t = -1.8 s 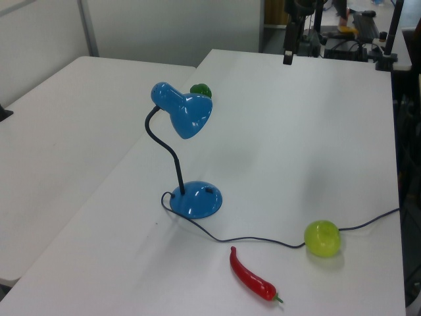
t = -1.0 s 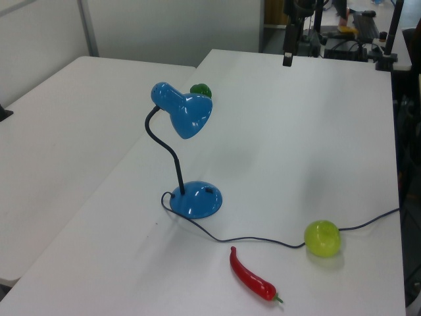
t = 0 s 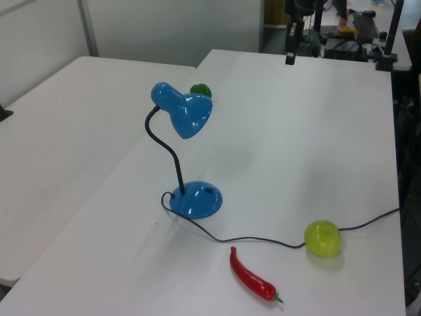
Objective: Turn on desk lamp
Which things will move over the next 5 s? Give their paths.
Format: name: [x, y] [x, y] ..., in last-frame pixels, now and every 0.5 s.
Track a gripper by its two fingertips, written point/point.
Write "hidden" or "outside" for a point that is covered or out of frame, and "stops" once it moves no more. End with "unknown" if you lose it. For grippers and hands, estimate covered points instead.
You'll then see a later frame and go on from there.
gripper: [290, 64]/[289, 65] [290, 70]/[290, 70] [284, 91]/[284, 91] [269, 111]/[269, 111] [252, 132]/[252, 133] [236, 153]/[236, 153] [223, 167]/[223, 167] [215, 174]/[215, 175] [212, 183]/[212, 183] [211, 189]/[211, 189] [209, 188]/[209, 189]

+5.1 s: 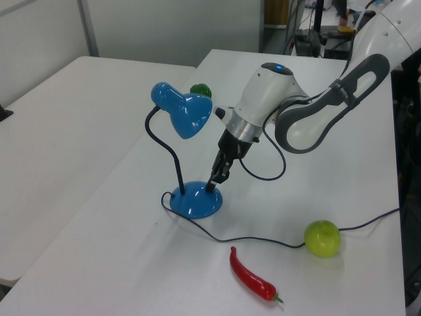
gripper: [209, 189]/[209, 189] [208, 190]/[208, 190] [208, 190]/[208, 190] [205, 188]/[205, 188] [205, 188]/[205, 188] [204, 189]/[204, 189] [204, 188]/[204, 188] [213, 174]/[213, 174] [245, 160]/[245, 161] [278, 125]/[278, 134] [303, 76]/[300, 90]

